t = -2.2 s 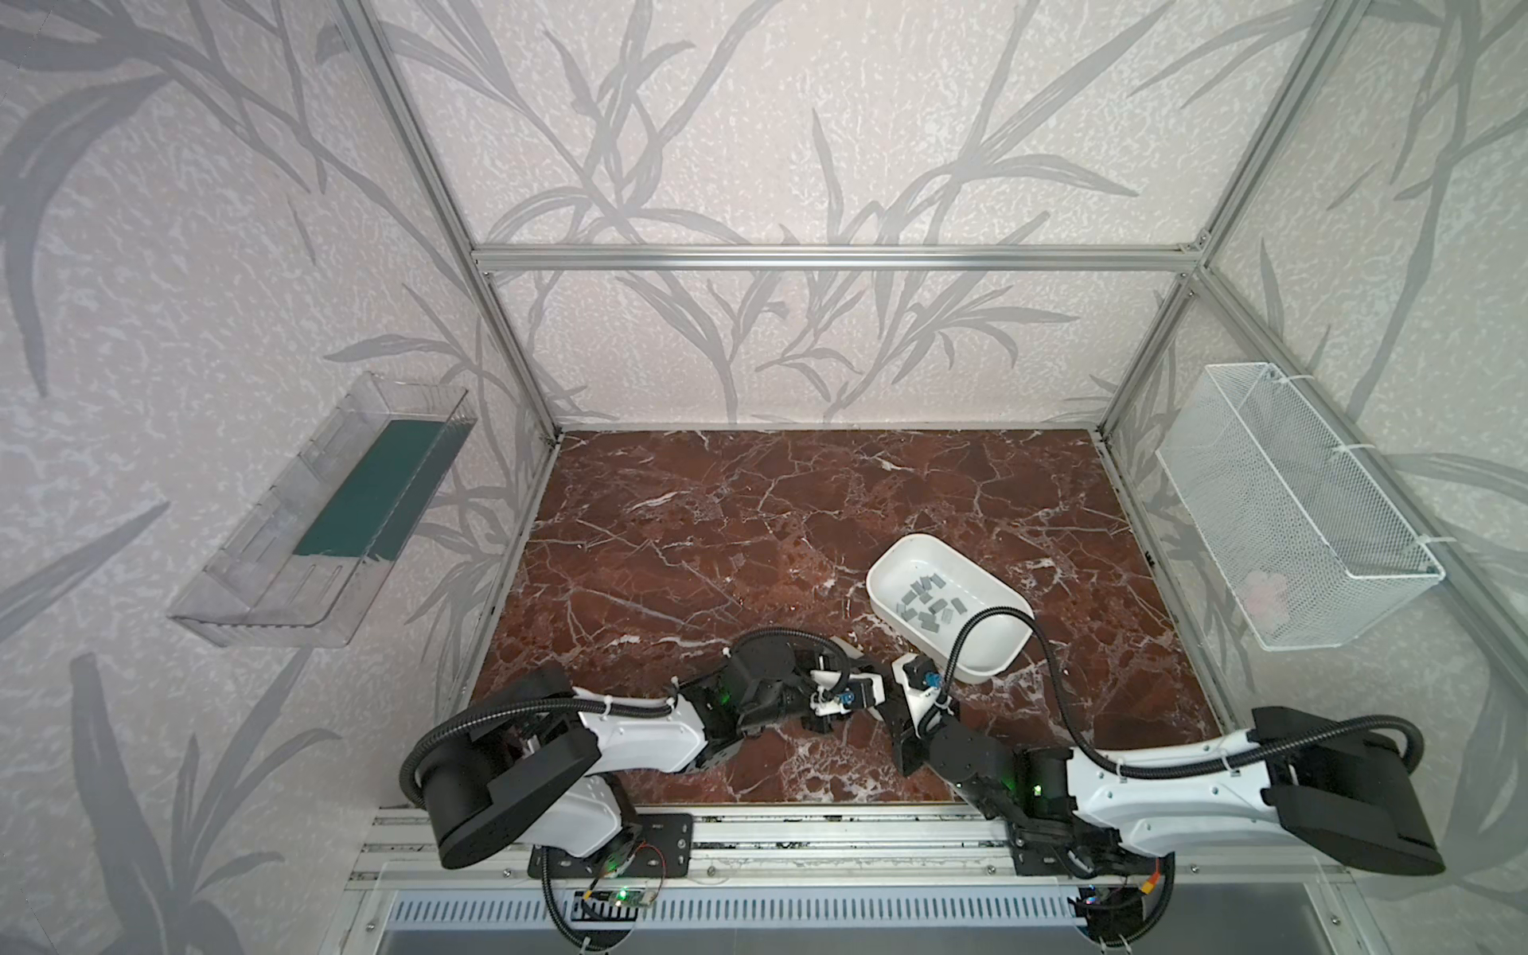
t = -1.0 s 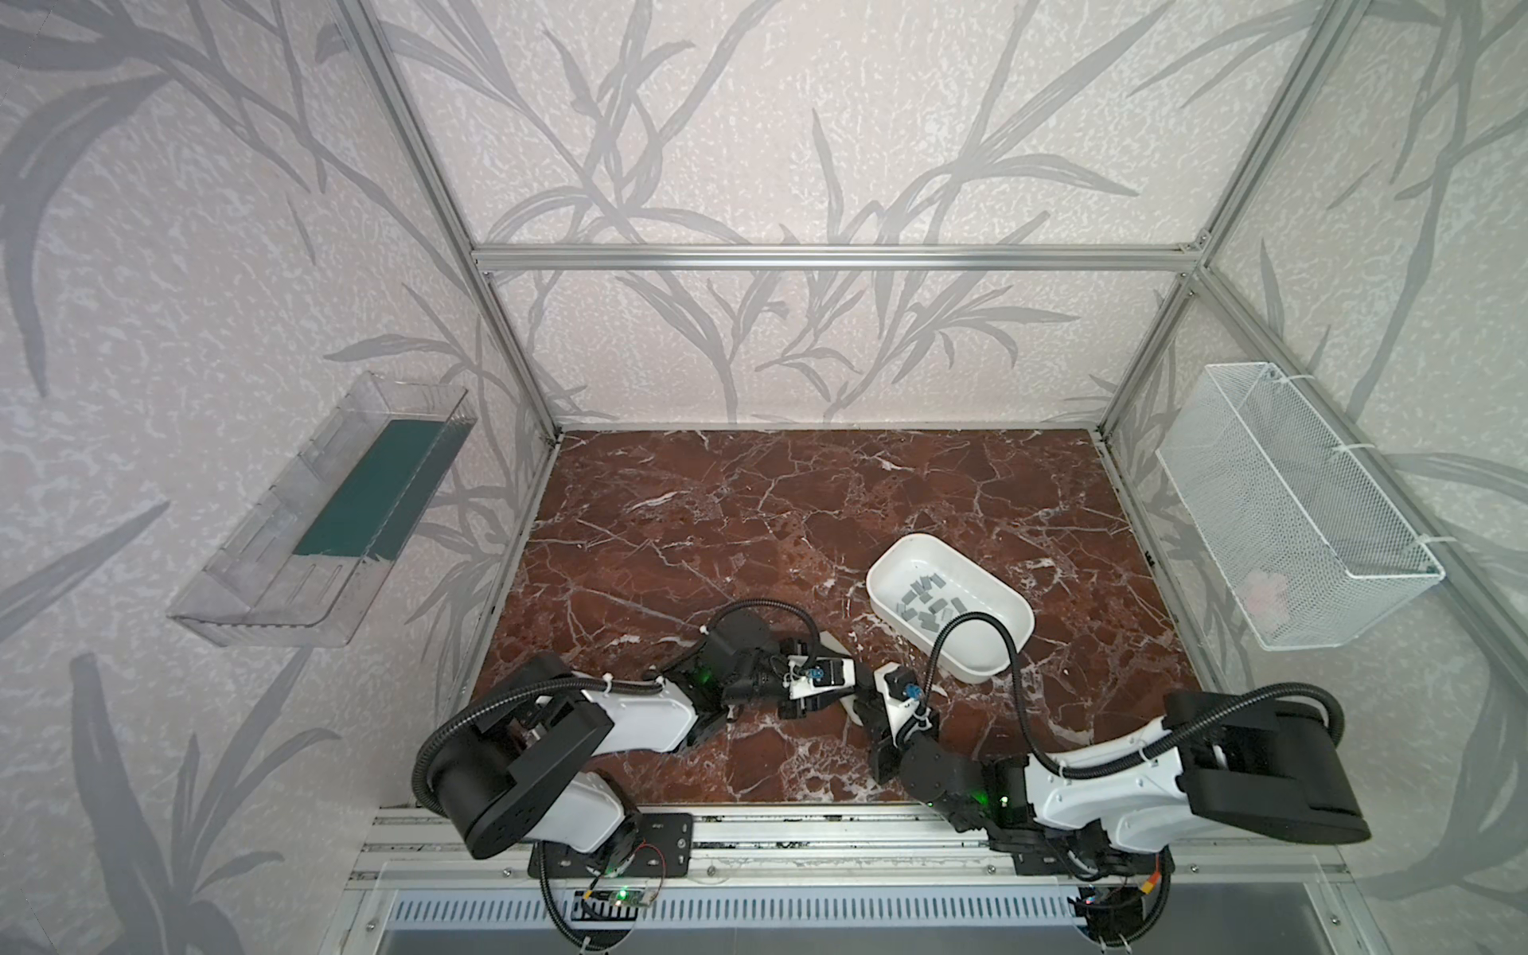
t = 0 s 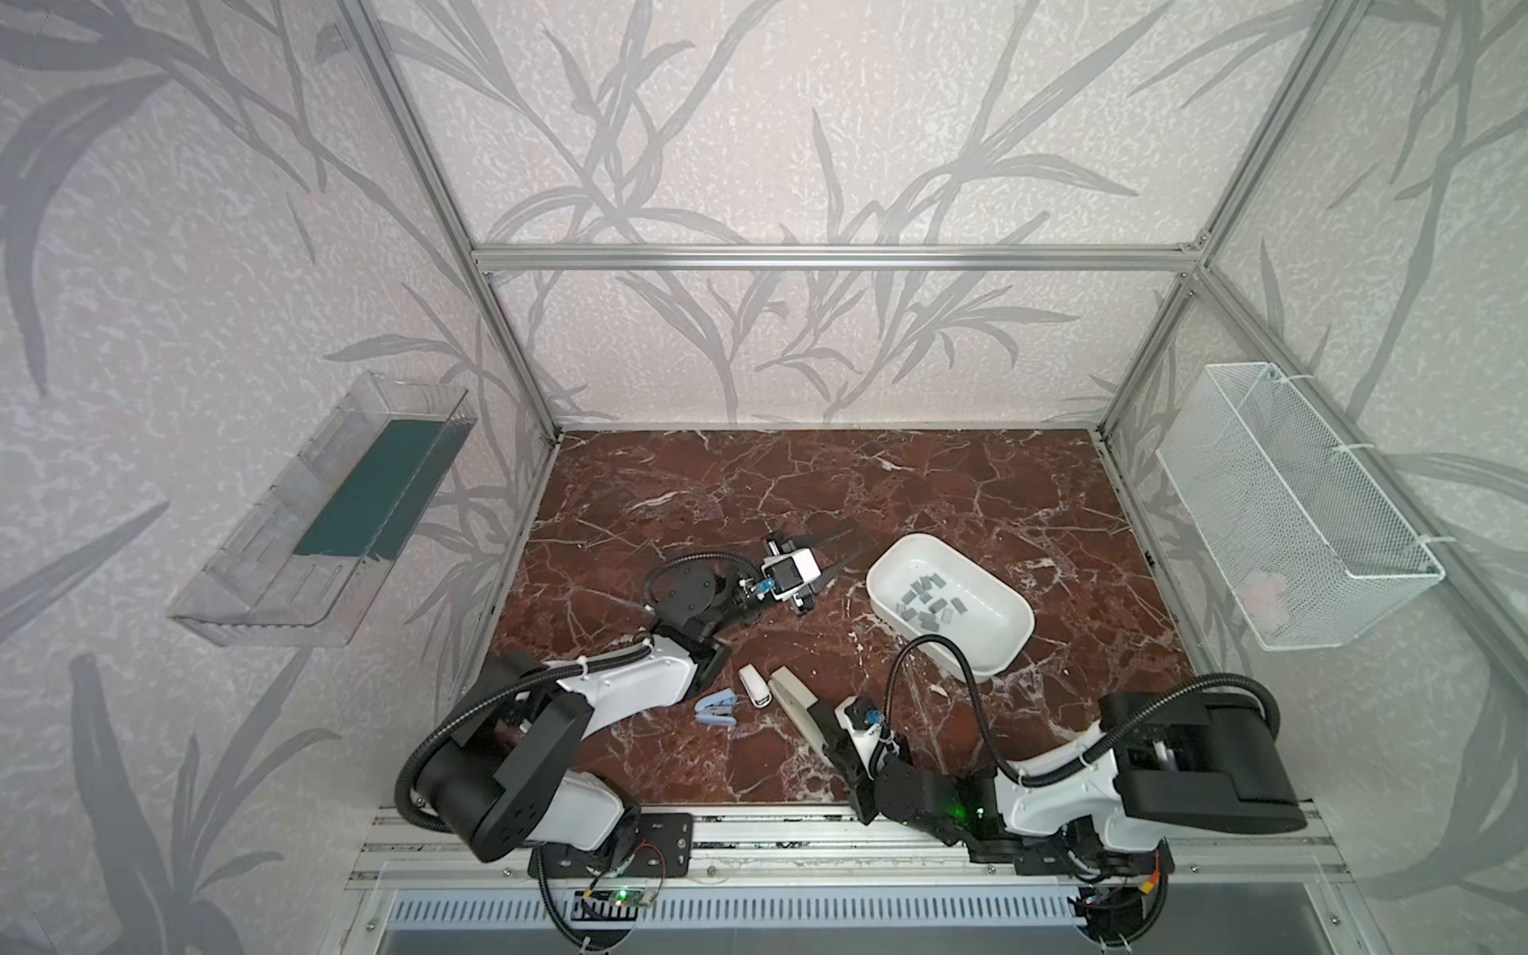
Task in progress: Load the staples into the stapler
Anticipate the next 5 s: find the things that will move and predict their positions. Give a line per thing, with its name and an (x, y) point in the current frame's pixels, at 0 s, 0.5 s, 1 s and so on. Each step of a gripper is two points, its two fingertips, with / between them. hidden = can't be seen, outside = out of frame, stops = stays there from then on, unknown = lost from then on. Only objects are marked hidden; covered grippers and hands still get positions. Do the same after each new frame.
large beige stapler: (814, 719) (834, 708) (855, 697) (855, 697) (855, 697) (852, 689) (845, 672) (828, 674) (824, 641) (824, 606) (824, 606)
robot's left gripper: (850, 528)/(860, 550) (843, 630)/(850, 659) (858, 694)/(854, 726) (864, 689)/(860, 723) (872, 690)/(868, 721) (861, 644)/(864, 660) (823, 561)/(835, 580) (805, 539)/(822, 559) (795, 467)/(821, 494) (747, 474)/(781, 505) (672, 525)/(728, 545)
robot's right gripper: (828, 754)/(835, 748) (863, 727)/(871, 722) (868, 726)/(876, 720) (868, 728)/(875, 722) (867, 729)/(874, 723) (867, 722)/(875, 716) (861, 728)/(869, 723) (854, 732)/(862, 727) (855, 684)/(863, 680) (837, 672)/(869, 650) (774, 802)/(788, 750)

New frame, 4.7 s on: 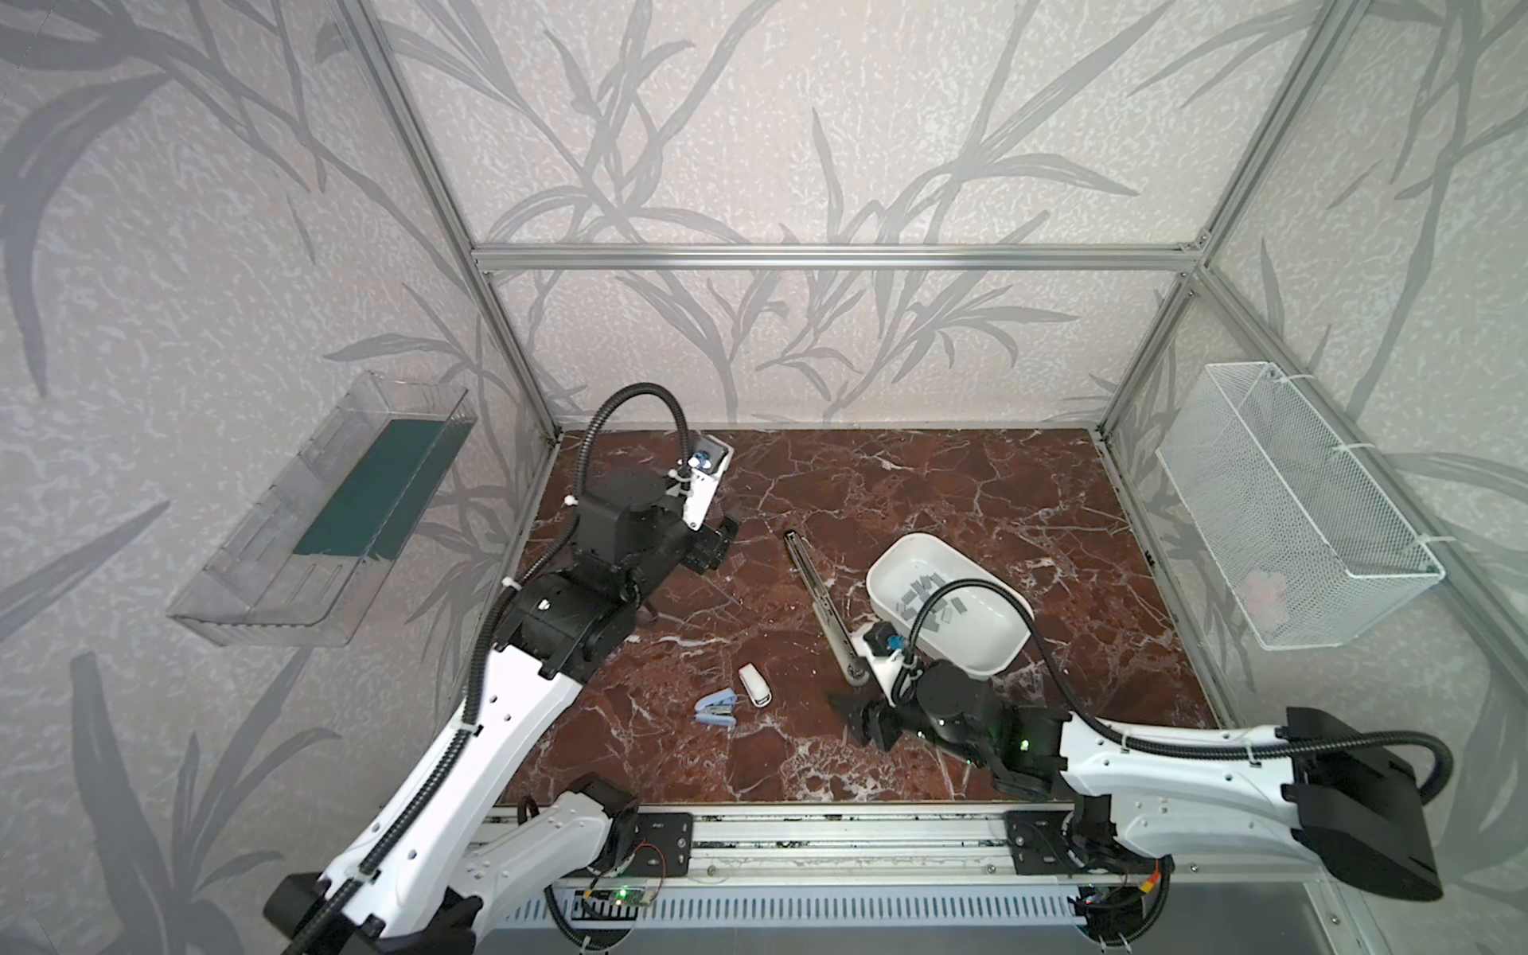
small blue stapler: (716, 709) (716, 709) (714, 709) (704, 711) (697, 710) (690, 704) (703, 703) (758, 726) (774, 701) (784, 682) (795, 671)
robot's left gripper: (691, 476)/(740, 506) (665, 543)/(725, 562) (652, 559)/(712, 575) (657, 560)/(715, 577) (661, 561)/(719, 578) (663, 561)/(721, 578) (661, 556)/(719, 573) (753, 570)/(771, 600) (802, 622)/(799, 663) stops
robot's right gripper: (824, 696)/(853, 663) (748, 797)/(757, 755) (725, 747)/(735, 715) (713, 741)/(721, 716) (710, 728)/(714, 718) (701, 728)/(709, 710) (718, 716)/(719, 714) (785, 745)/(786, 742) (792, 715)/(793, 712) (799, 697)/(800, 694) (808, 687)/(809, 685)

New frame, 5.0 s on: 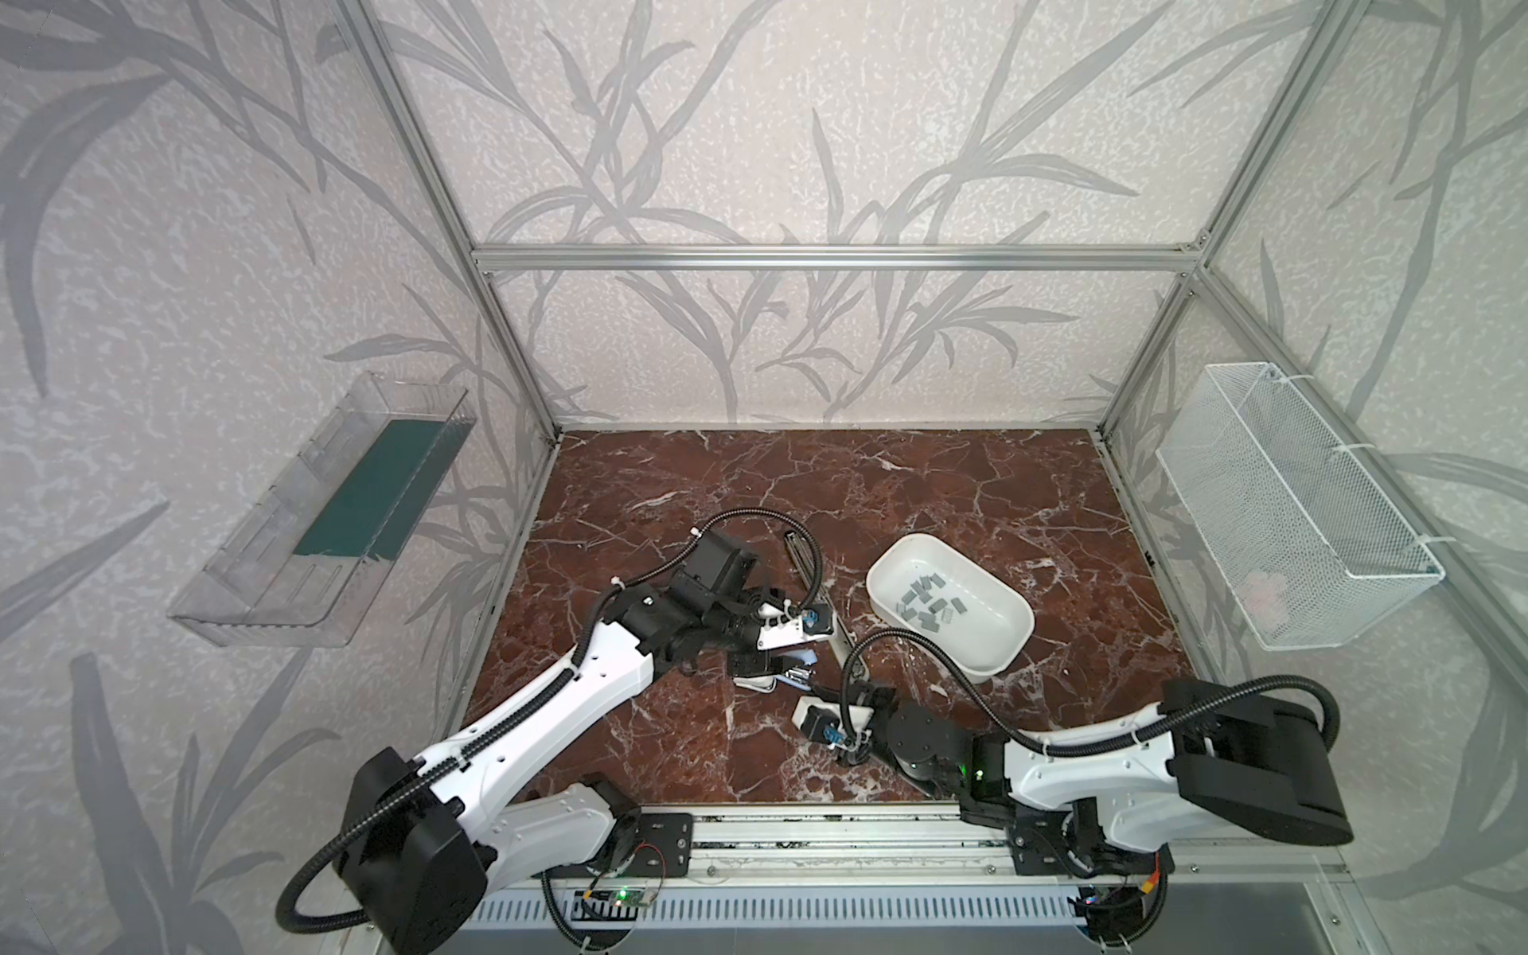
small blue stapler: (795, 671) (793, 666) (786, 664) (786, 655) (786, 649) (786, 649) (786, 649) (787, 641) (790, 633) (795, 616) (795, 611)
robot's left gripper: (803, 622)/(802, 664) (806, 616)/(807, 657) (796, 610)/(800, 640) (772, 578)/(781, 602) (765, 563)/(776, 587) (786, 537)/(806, 559) (783, 589)/(800, 608) (763, 582)/(782, 600) (692, 563)/(734, 579) (662, 589)/(708, 600) (675, 589)/(720, 601)
robot's right gripper: (808, 688)/(809, 685) (800, 685)/(801, 682) (801, 686)/(802, 684) (801, 692)/(802, 690) (810, 683)/(811, 681) (804, 676)/(805, 674) (809, 675)/(811, 672) (813, 670)/(814, 667) (805, 654)/(806, 652) (811, 637)/(812, 635) (815, 663)/(821, 646)

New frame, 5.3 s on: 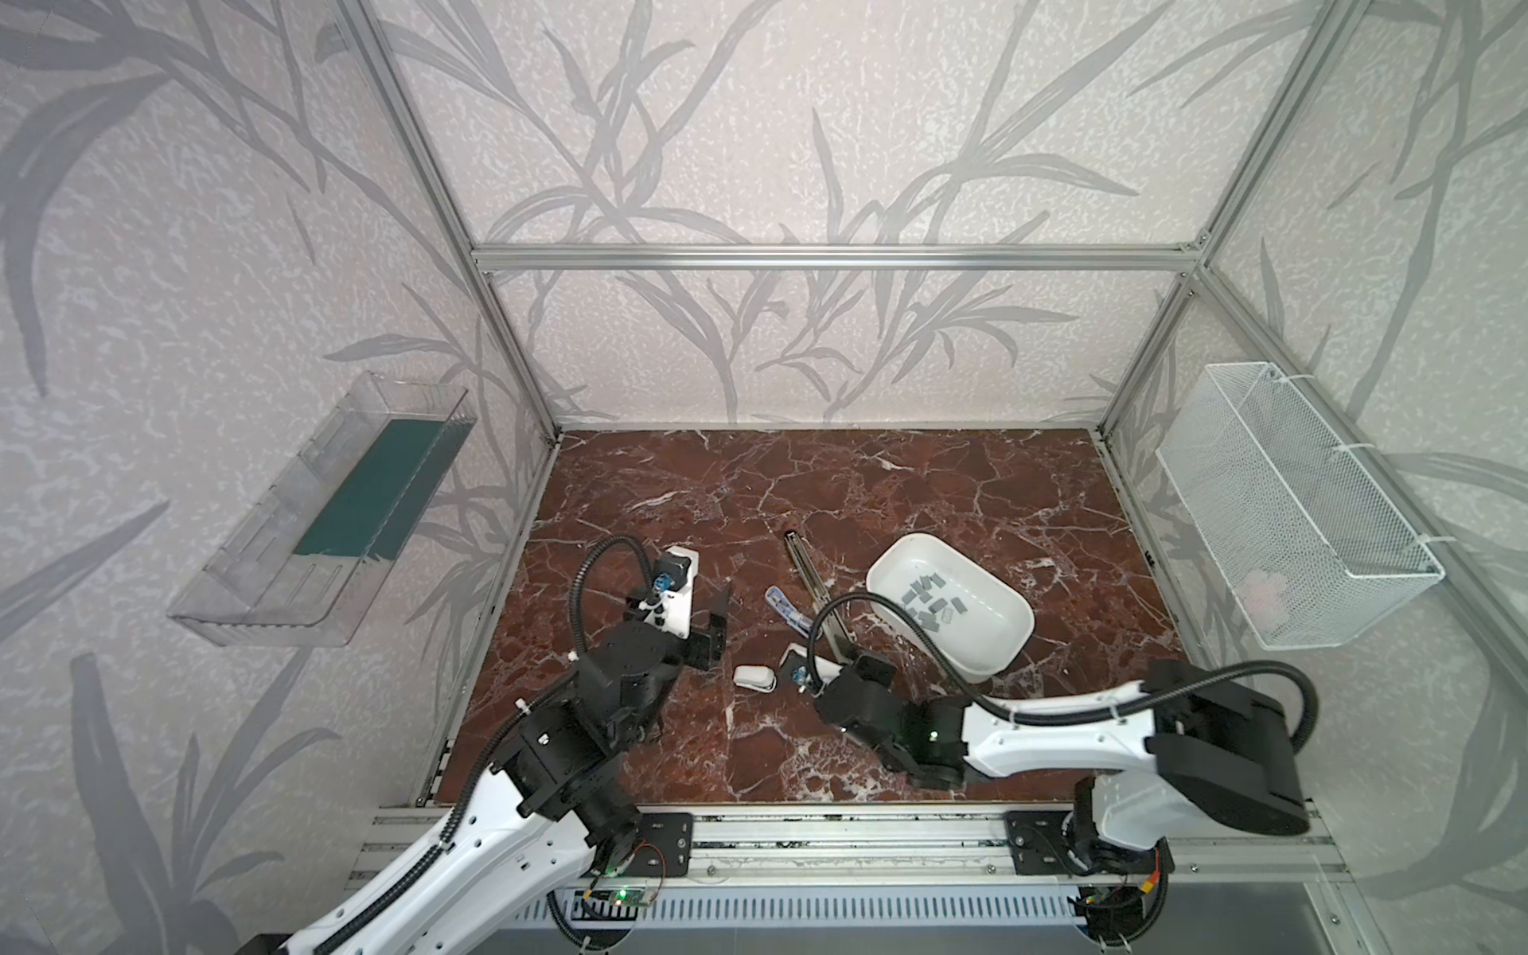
robot's left gripper: (679, 571)/(730, 587) (745, 590)/(775, 620) (786, 618)/(787, 666) (772, 660)/(764, 705) (774, 654)/(768, 693) (774, 670)/(770, 690) (776, 667)/(771, 693) (774, 670)/(769, 695) (774, 674)/(771, 687) (796, 635)/(794, 652) (806, 637)/(803, 654)
robot's right gripper: (820, 667)/(839, 637) (839, 669)/(869, 635) (889, 653)/(927, 624) (902, 647)/(940, 622) (900, 651)/(937, 626) (900, 651)/(937, 625) (902, 643)/(939, 617) (902, 648)/(938, 622) (901, 649)/(936, 624) (845, 657)/(862, 647) (814, 641)/(828, 635)

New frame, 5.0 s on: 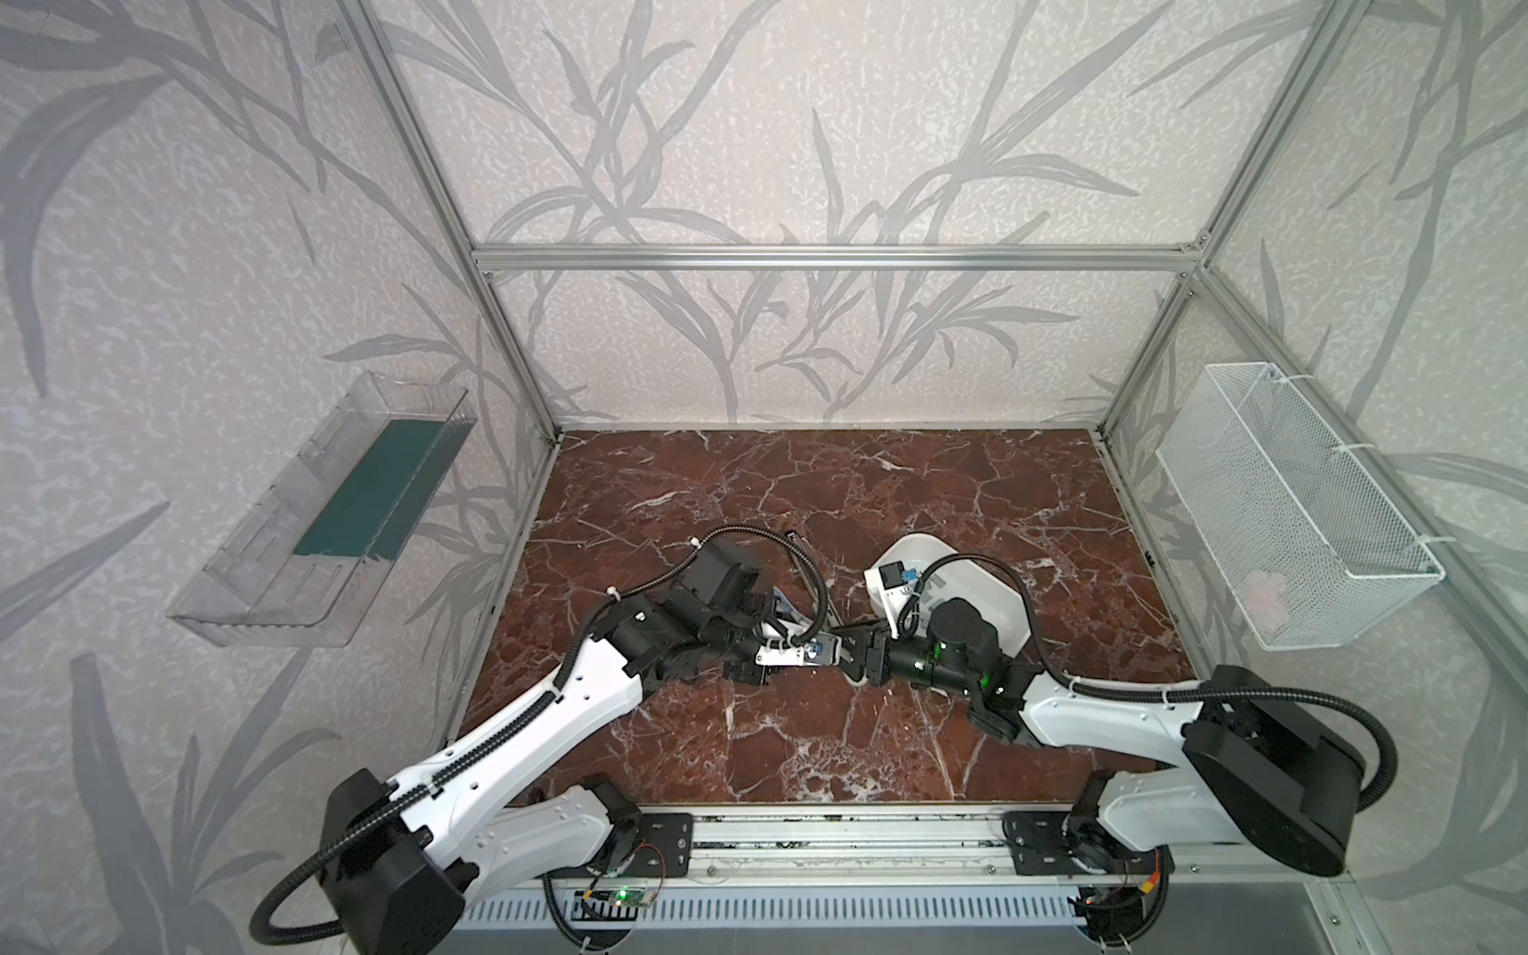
robot's left gripper: (806, 637)/(803, 654) (807, 633)/(804, 650) (806, 632)/(803, 650) (808, 634)/(805, 651) (808, 633)/(806, 650) (805, 634)/(802, 651) (779, 615)/(780, 632) (770, 596)/(772, 626) (808, 614)/(805, 655) (816, 625)/(813, 659) (813, 645)/(812, 654)
robot's right gripper: (814, 641)/(828, 635) (820, 644)/(834, 636) (812, 653)/(826, 644) (805, 651)/(816, 645) (813, 638)/(820, 635) (810, 636)/(811, 636) (842, 629)/(843, 629) (852, 632)/(853, 631) (849, 639)/(850, 639) (820, 646)/(821, 645) (813, 648)/(814, 648)

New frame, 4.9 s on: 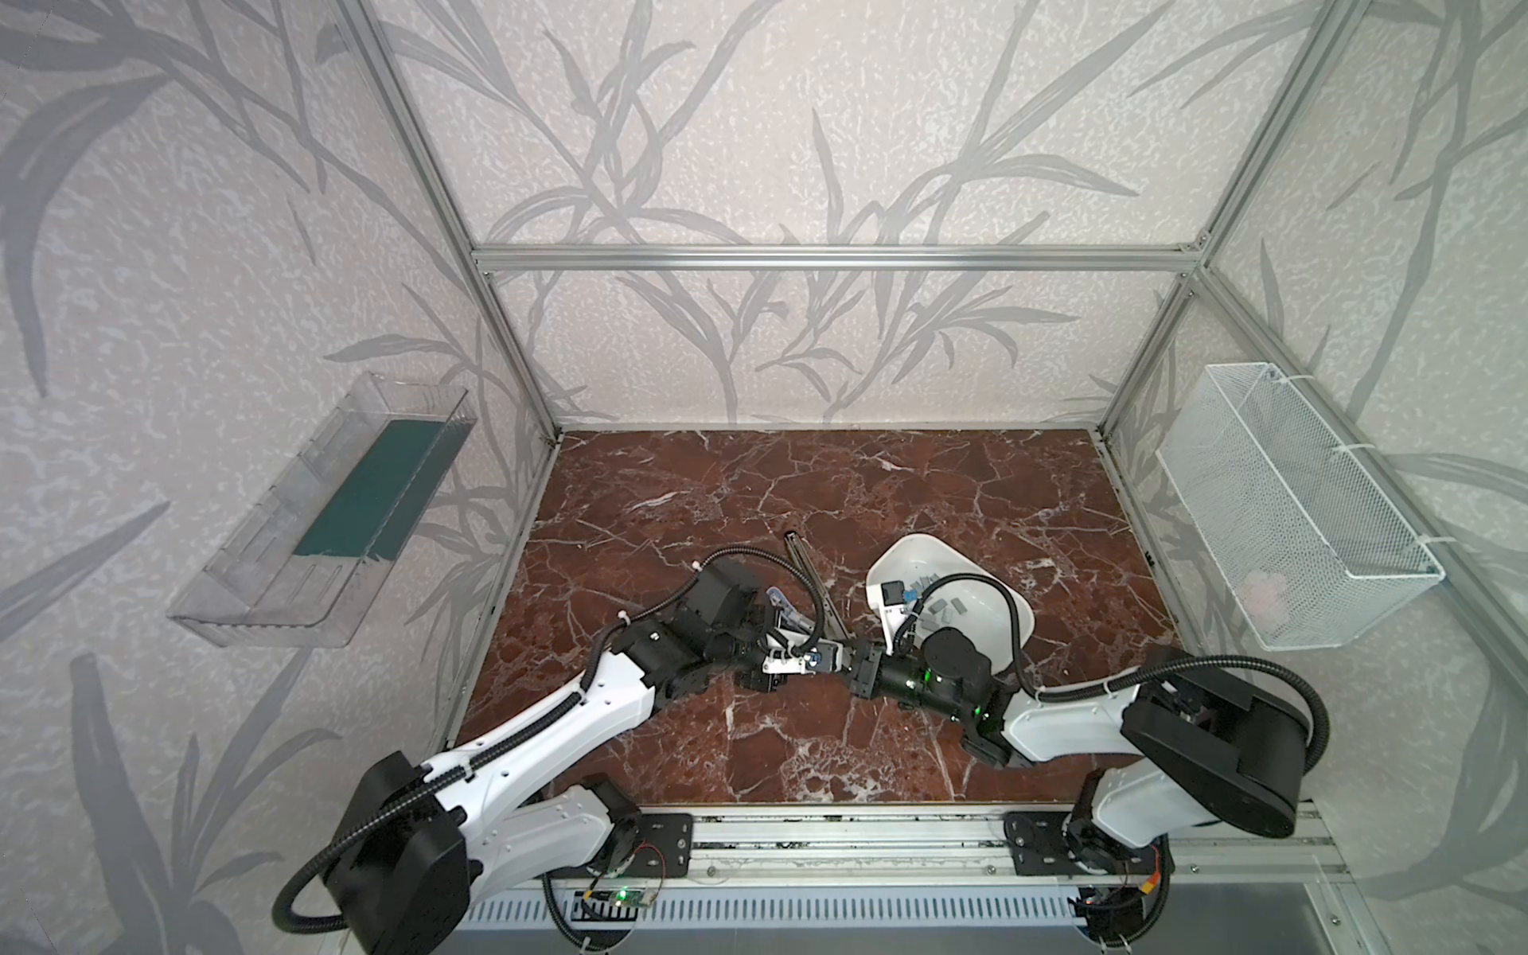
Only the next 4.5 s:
robot's left gripper: (813, 645)/(812, 654) (807, 648)/(805, 659) (798, 674)/(794, 682) (797, 679)/(790, 689) (811, 656)/(792, 681) (848, 546)/(845, 594) (749, 486)/(811, 517) (716, 544)/(774, 560) (707, 531)/(766, 548) (710, 527)/(767, 547)
robot's right gripper: (813, 648)/(814, 648) (839, 626)/(848, 625) (889, 591)/(924, 585) (891, 631)/(930, 619) (906, 632)/(924, 627) (908, 620)/(917, 620) (898, 611)/(923, 613) (963, 567)/(987, 573) (949, 602)/(971, 606) (971, 624)/(987, 627)

